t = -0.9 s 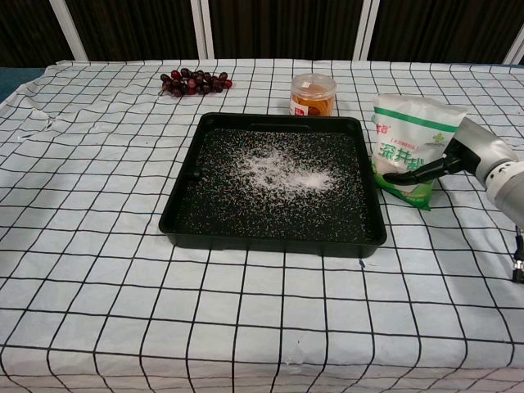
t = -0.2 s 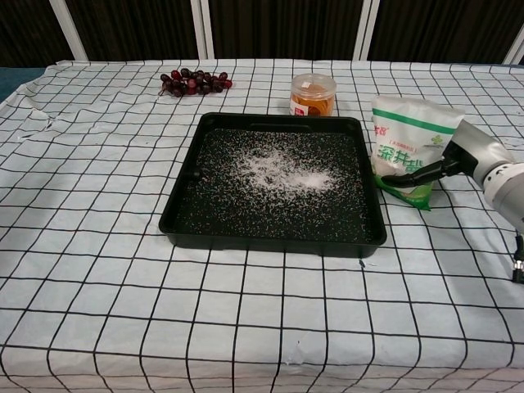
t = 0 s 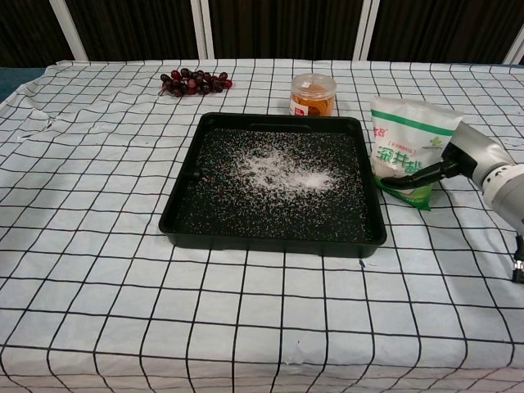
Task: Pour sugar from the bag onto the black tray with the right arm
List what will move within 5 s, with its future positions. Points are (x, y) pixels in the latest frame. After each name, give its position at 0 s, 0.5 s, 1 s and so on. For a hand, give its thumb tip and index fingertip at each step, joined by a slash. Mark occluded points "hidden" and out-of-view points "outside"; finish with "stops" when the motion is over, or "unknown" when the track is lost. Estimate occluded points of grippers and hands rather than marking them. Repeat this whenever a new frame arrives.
white and green bag: (411, 152) (414, 151) (420, 120) (410, 107) (391, 107) (374, 106) (366, 96) (366, 95) (370, 102) (369, 105) (354, 99)
right robot hand: (381, 181)/(403, 147) (385, 174)/(401, 151) (389, 147)/(407, 121) (396, 145)/(397, 111) (392, 149)/(381, 112) (385, 146)/(367, 110) (381, 132)/(360, 99) (382, 127)/(360, 97) (386, 127)/(363, 99) (386, 127)/(362, 100) (368, 127)/(347, 98)

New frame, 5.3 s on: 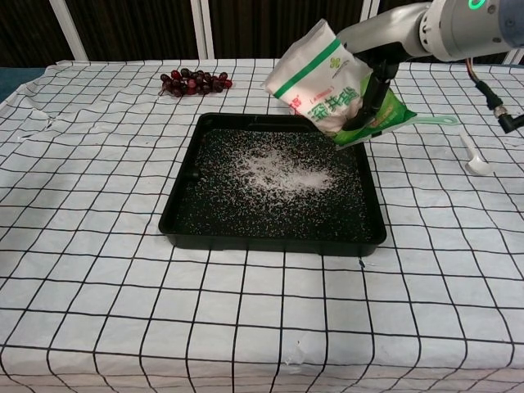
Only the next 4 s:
white and green bag: (332, 88) (363, 82) (403, 97) (409, 115) (407, 131) (406, 146) (405, 152) stops
right robot hand: (343, 129)/(327, 93) (354, 124)/(355, 86) (385, 133)/(395, 100) (389, 145)/(401, 115) (385, 157)/(399, 129) (382, 171)/(399, 139) (388, 183)/(411, 130) (418, 183)/(436, 111) outside

